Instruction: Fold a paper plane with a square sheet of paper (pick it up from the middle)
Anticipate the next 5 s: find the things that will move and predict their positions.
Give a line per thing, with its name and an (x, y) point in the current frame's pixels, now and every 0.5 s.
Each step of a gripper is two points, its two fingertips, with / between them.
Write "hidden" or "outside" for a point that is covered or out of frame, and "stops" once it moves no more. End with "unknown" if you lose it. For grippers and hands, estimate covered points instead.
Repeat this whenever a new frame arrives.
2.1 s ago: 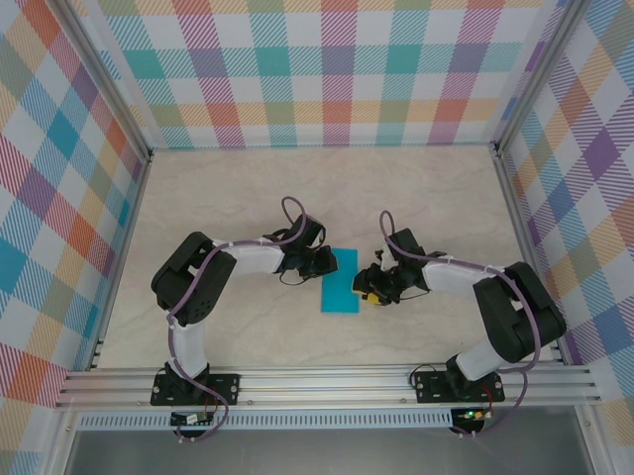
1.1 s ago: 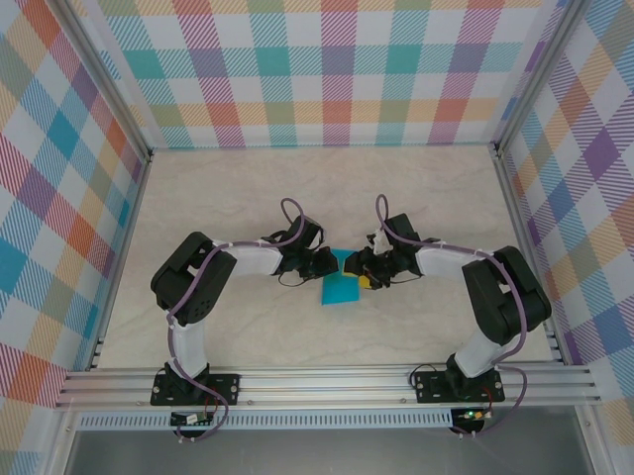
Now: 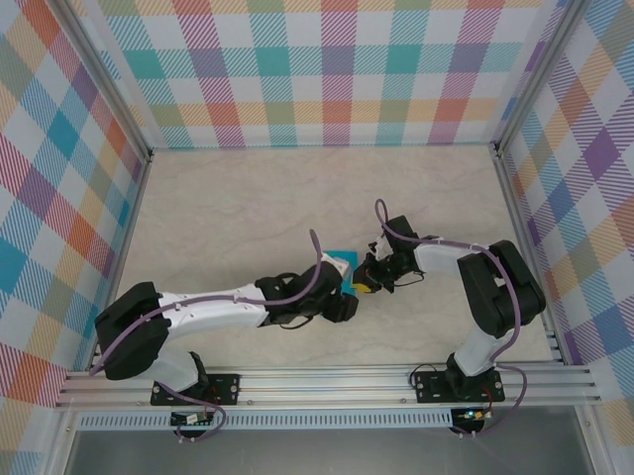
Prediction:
robot's left gripper: (334, 294)/(352, 302) (343, 302)/(353, 309) (342, 306)/(342, 306) (342, 302)/(342, 302) (340, 300)/(340, 300) (333, 297)/(333, 297) (328, 292)/(328, 292) stops
robot's right gripper: (351, 286)/(352, 287) (351, 287)/(352, 287) (354, 286)/(358, 290) (347, 265)/(349, 266) (341, 271)/(342, 272) (344, 275)/(344, 275) (344, 275)/(344, 275) (344, 275)/(344, 275) (343, 275)/(344, 275) (344, 270)/(347, 271) (353, 288)/(353, 288)

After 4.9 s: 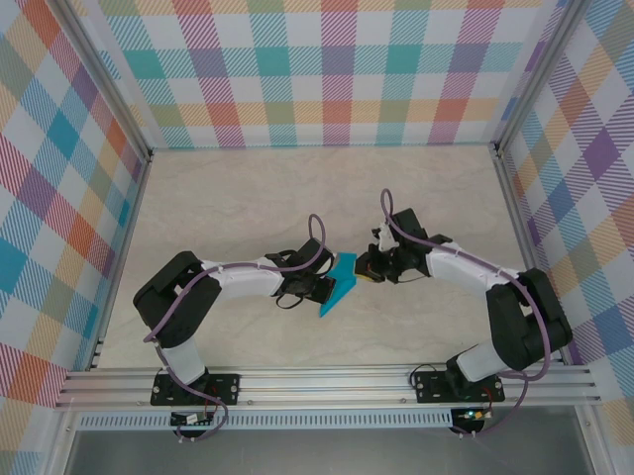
robot's right gripper: (353, 273)/(354, 273) (344, 293)/(344, 293) (339, 293)/(339, 293) (338, 296)/(338, 296) (340, 296)/(340, 296) (341, 294)/(341, 294) (335, 288)/(335, 288) (337, 292)/(337, 292) (341, 289)/(341, 289) stops

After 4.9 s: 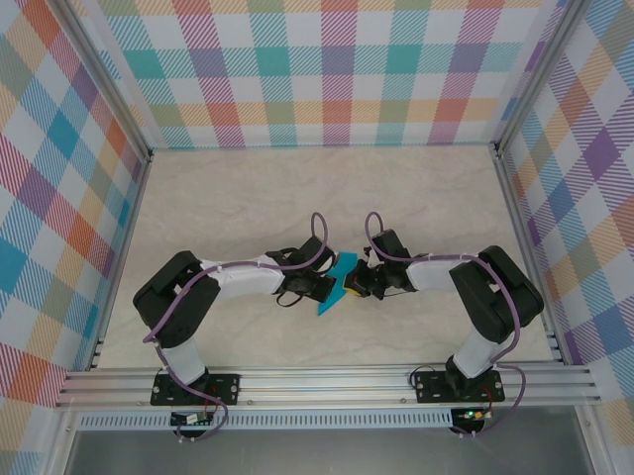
robot's left gripper: (325, 289)/(325, 289) (325, 290)/(325, 290) (325, 290)/(325, 290) (325, 290)/(325, 290) (325, 290)/(325, 290) (325, 290)/(325, 290) (325, 290)/(325, 290) (318, 280)/(325, 282) (332, 295)/(333, 295) (332, 303)/(333, 303) (330, 305)/(330, 305)
robot's right gripper: (345, 287)/(345, 287) (345, 286)/(345, 286) (347, 283)/(347, 283) (353, 279)/(353, 279) (354, 273)/(354, 273) (338, 287)/(338, 287) stops

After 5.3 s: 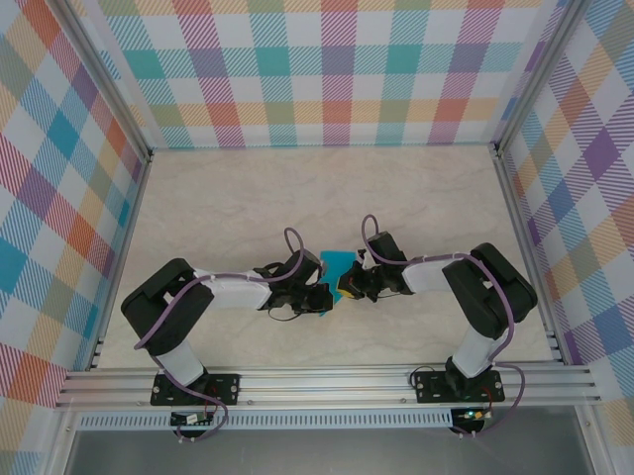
robot's right gripper: (338, 289)/(338, 289) (339, 290)/(339, 290) (340, 290)/(340, 290) (340, 290)/(340, 290) (341, 290)/(341, 290) (341, 290)/(341, 290) (342, 290)/(342, 290) (337, 293)/(337, 293) (338, 297)/(338, 297) (360, 276)/(360, 276) (348, 273)/(348, 273)

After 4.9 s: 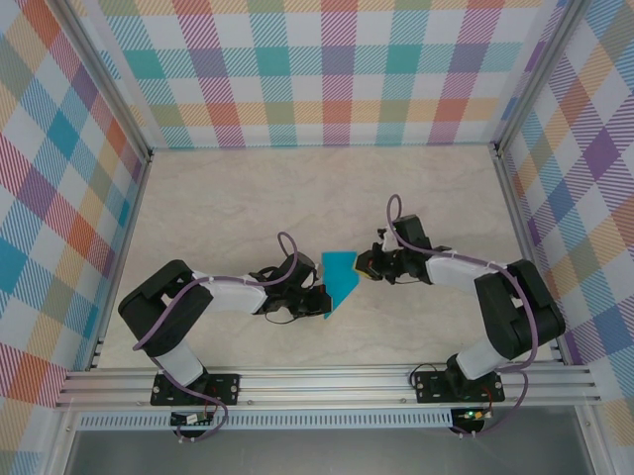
robot's left gripper: (330, 309)/(330, 309) (329, 309)/(330, 309) (338, 293)/(339, 293) (347, 290)/(347, 290) (337, 299)/(337, 299) (343, 298)/(343, 298) (338, 309)/(338, 308) (332, 314)/(333, 314) (329, 302)/(331, 301) (330, 287)/(331, 287) (328, 291)/(328, 291)
robot's right gripper: (354, 268)/(354, 269) (342, 290)/(342, 290) (342, 290)/(342, 290) (345, 287)/(345, 287) (344, 287)/(344, 287) (344, 287)/(344, 287) (344, 287)/(344, 287) (344, 288)/(344, 288) (348, 277)/(354, 281) (353, 274)/(363, 283) (345, 274)/(353, 280)

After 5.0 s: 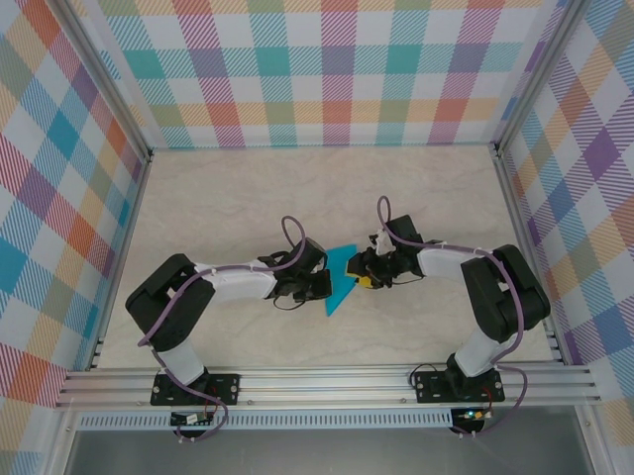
robot's left gripper: (327, 291)/(328, 291) (325, 286)/(330, 285) (320, 292)/(334, 294) (326, 295)/(340, 299) (326, 294)/(334, 296) (327, 297)/(340, 301) (329, 299)/(336, 301) (326, 299)/(326, 299) (312, 304)/(312, 305) (317, 306)/(319, 308) (324, 308)/(324, 308)
robot's right gripper: (345, 274)/(353, 280) (340, 278)/(344, 280) (341, 280)/(341, 280) (340, 276)/(343, 279) (340, 272)/(344, 275) (342, 271)/(343, 273) (342, 270)/(344, 271) (343, 270)/(347, 273) (350, 257)/(361, 265) (353, 266)/(365, 274) (358, 269)/(370, 278)

